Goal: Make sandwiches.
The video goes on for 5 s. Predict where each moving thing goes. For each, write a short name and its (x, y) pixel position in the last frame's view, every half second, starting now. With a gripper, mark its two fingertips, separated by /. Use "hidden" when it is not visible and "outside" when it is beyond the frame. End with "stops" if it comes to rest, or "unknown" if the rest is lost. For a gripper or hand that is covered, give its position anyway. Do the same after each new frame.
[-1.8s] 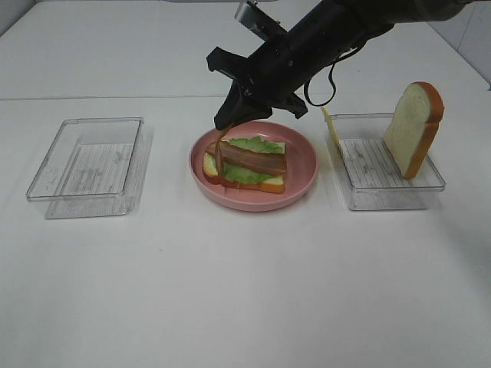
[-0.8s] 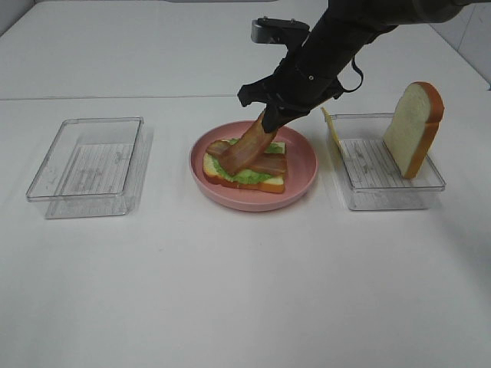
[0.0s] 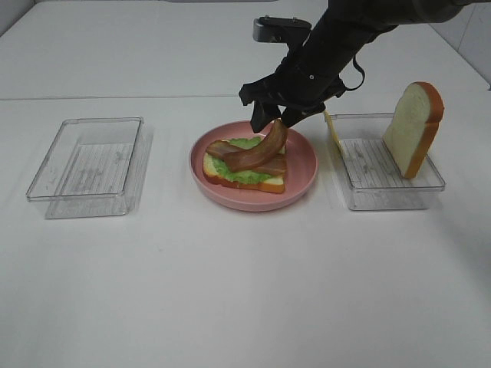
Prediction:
yellow cheese slice: (332, 133) (332, 133) (332, 133) (332, 133) (332, 133) (334, 135) (339, 138) (339, 130) (333, 105) (328, 81) (310, 75)
black robot gripper: (255, 131)/(287, 126) (264, 89)/(315, 82) (305, 86)/(361, 75) (305, 105)/(357, 103) (308, 122)/(357, 123) (314, 132)/(352, 134) (326, 135)/(343, 135) (331, 132)/(340, 127) (329, 103)/(338, 98) (326, 75)/(336, 69) (310, 66)/(320, 62)

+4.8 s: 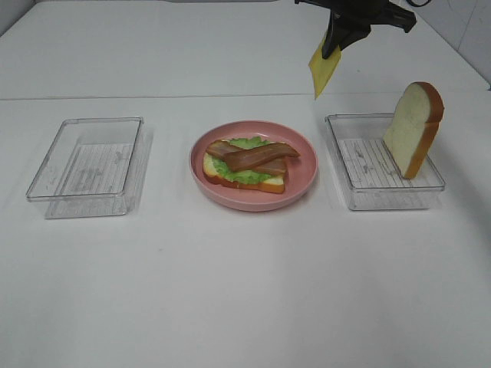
yellow cheese slice: (325, 67) (287, 88) (250, 109) (227, 127) (234, 141) (243, 153) (245, 159) stops
black robot gripper: (325, 57)/(335, 52) (287, 80)/(296, 77) (250, 102)/(258, 101) (226, 121)/(234, 121) (229, 133)/(246, 134) (233, 132)/(270, 138) (267, 87)/(315, 93) (349, 38)/(404, 35) (395, 73)/(448, 75) (389, 109)/(439, 110) (393, 119)/(434, 116)

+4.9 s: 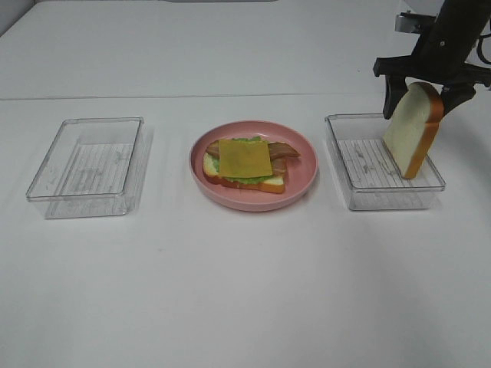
white bread slice: (414, 130) (411, 119) (405, 64) (369, 40) (291, 82) (252, 112) (247, 134) (252, 148) (257, 153) stops
black robot gripper: (387, 118)/(437, 118) (406, 107)/(428, 101) (404, 47)/(424, 42) (373, 20)/(392, 22) (297, 68)/(314, 79) (257, 98)/(274, 109) (252, 121)/(269, 130) (251, 123)/(290, 140) (281, 117)/(321, 131) (325, 88)/(379, 92) (387, 82)/(447, 86)

